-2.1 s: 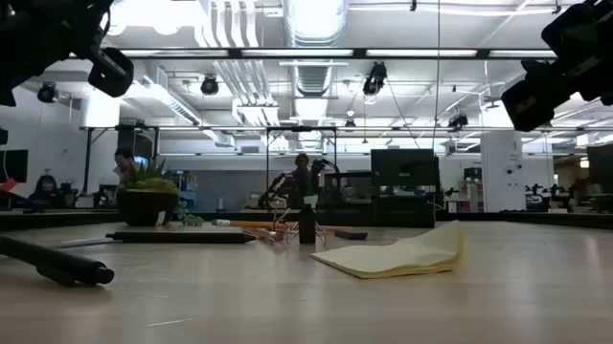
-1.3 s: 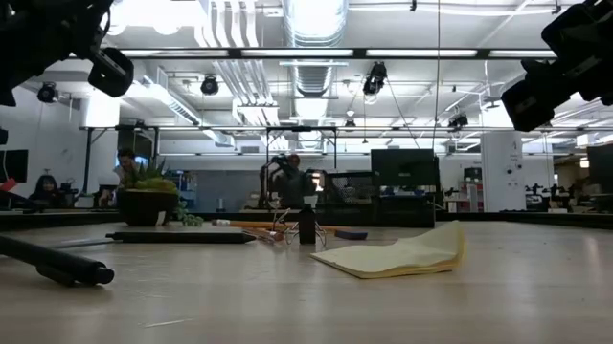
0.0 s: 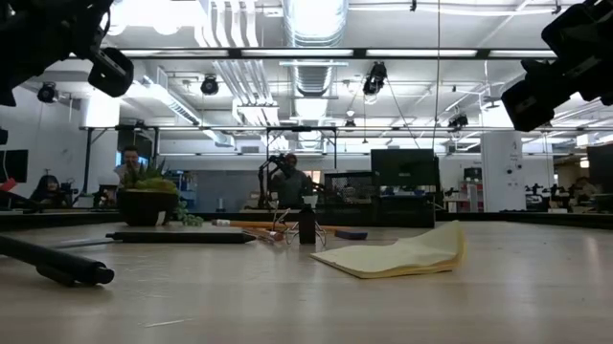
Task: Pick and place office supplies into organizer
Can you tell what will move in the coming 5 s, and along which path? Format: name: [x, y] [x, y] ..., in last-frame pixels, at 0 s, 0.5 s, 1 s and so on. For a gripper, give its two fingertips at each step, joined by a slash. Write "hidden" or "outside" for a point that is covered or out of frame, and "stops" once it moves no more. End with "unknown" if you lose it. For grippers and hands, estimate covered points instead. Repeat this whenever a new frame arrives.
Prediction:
robot's right gripper: [561, 35]/[526, 62] [561, 35]/[526, 62] [561, 35]/[526, 62] [561, 35]/[526, 62] [561, 35]/[526, 62] [561, 35]/[526, 62] [561, 35]/[526, 62] [561, 35]/[526, 62] [561, 35]/[526, 61] [489, 67]/[477, 90] [469, 85]/[466, 104]

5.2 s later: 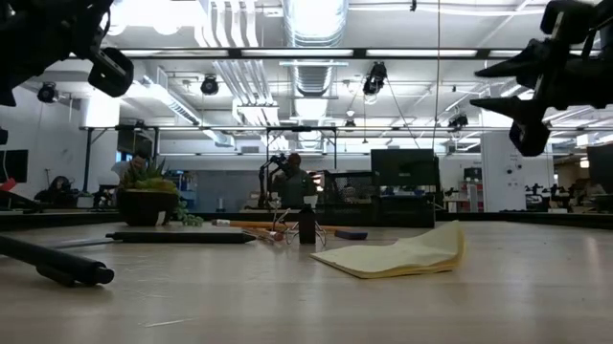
robot's right gripper: [474, 77]/[470, 101] [475, 77]/[470, 101] [470, 82]/[467, 104] [470, 82]/[467, 104] [470, 82]/[467, 104] [470, 82]/[467, 104] [470, 82]/[467, 104] [470, 82]/[467, 104] [470, 82]/[467, 104] [470, 82]/[467, 104] [464, 92]/[466, 113]

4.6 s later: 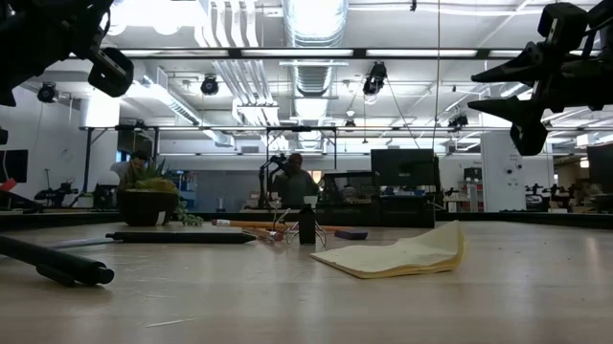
yellow sticky note pad: [398, 254] [398, 254] [398, 254] [398, 254] [398, 254] [399, 254] [365, 258] [347, 212] [420, 91] [400, 121] [396, 170]
black binder clip: [306, 226] [306, 226] [306, 226] [306, 226] [306, 226] [306, 226] [306, 226] [289, 223] [298, 230] stops
robot's right gripper: [470, 82]/[467, 104] [464, 90]/[466, 111] [442, 31]/[440, 56] [480, 105]/[497, 137] [416, 204]/[468, 246] [424, 239]/[476, 261] [390, 270]/[429, 284] [386, 229]/[386, 230] [441, 82]/[441, 82] [412, 111]/[412, 111] [401, 157]/[401, 157]

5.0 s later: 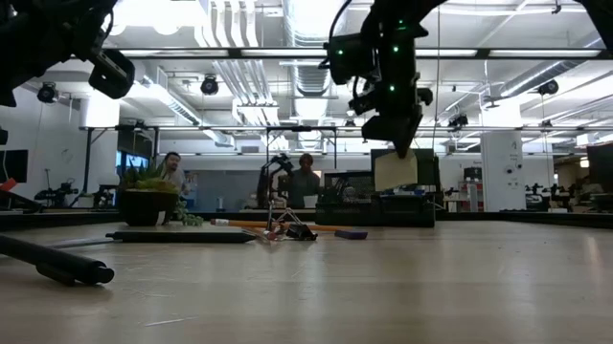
yellow sticky note pad: [396, 170] [404, 197] [404, 210] [404, 217] stops
robot's right gripper: [401, 157]/[401, 157] [407, 188]/[407, 188] [414, 202]/[415, 201] [389, 187]/[390, 184] [331, 129]/[338, 131] [351, 159]/[352, 159] [338, 193]/[338, 193] [327, 136]/[327, 135] [353, 132]/[362, 132] [354, 210]/[382, 209] [333, 233]/[365, 233]

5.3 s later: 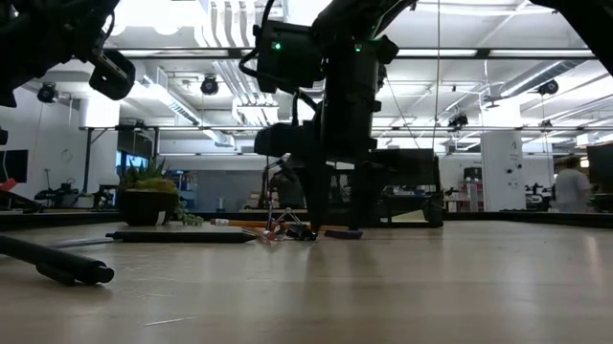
purple eraser: [343, 234] [346, 234] [337, 234] [320, 234] stops
robot's right gripper: [317, 233]/[349, 235] [331, 243]/[351, 240] [327, 200]/[327, 200] [319, 151]/[322, 152] [313, 216]/[340, 215] [304, 230]/[327, 229] [308, 233]/[322, 232] [311, 246]/[324, 245] [309, 220]/[311, 220] [304, 193]/[308, 193] [303, 221]/[323, 219]

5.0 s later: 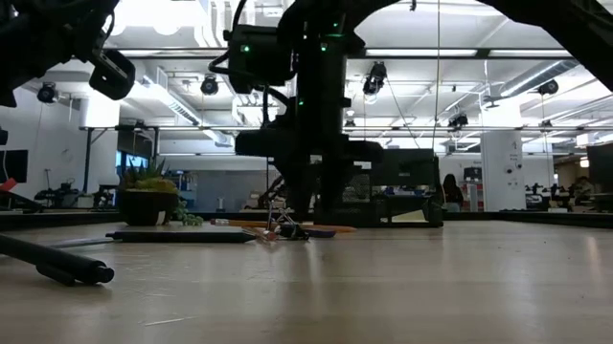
purple eraser: [318, 233] [318, 233] [310, 217] [301, 201] [293, 185] [310, 150] [331, 145] [346, 179] [342, 195] hidden hidden
robot's right gripper: [302, 222]/[322, 220] [305, 239]/[319, 237] [309, 239]/[315, 238] [305, 228]/[312, 228] [282, 177]/[289, 177] [310, 121]/[315, 121] [335, 140]/[338, 139] [346, 183]/[347, 182] [335, 192]/[336, 191] [333, 186]/[335, 186] [311, 195]/[304, 196]

